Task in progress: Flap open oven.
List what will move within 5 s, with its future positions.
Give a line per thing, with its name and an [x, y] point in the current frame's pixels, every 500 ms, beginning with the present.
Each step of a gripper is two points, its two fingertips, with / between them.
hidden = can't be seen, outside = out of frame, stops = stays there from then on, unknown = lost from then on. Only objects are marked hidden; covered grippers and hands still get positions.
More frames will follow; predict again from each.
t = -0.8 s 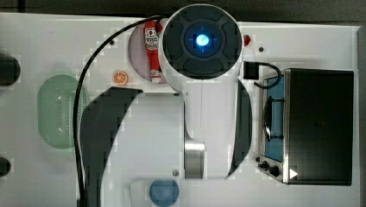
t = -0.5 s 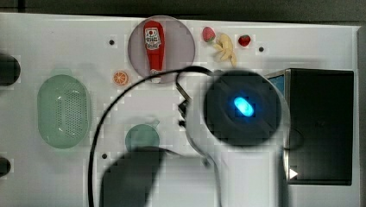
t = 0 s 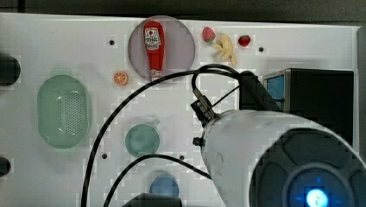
blue oven door with black handle: [274, 118] [274, 118] [274, 118] [274, 118] [274, 118] [273, 118] [272, 118] [262, 118] [250, 117] [244, 117] [242, 117]
gripper: [225, 144]/[206, 117] [222, 141]/[214, 130] [252, 147]/[244, 139] [277, 139]/[267, 134] [285, 130]/[275, 128] [283, 125]/[274, 124] [281, 123]/[272, 122] [265, 119]/[256, 118] [236, 115]/[228, 116] [224, 119]/[218, 120] [216, 114]/[209, 113]

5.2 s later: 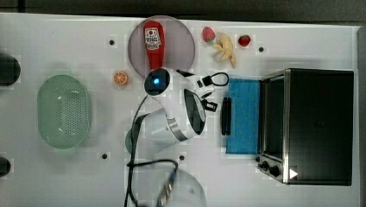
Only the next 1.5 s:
gripper: [211, 108]/[204, 106] [207, 90]/[199, 84] [219, 113]/[210, 104] [217, 127]/[209, 117]

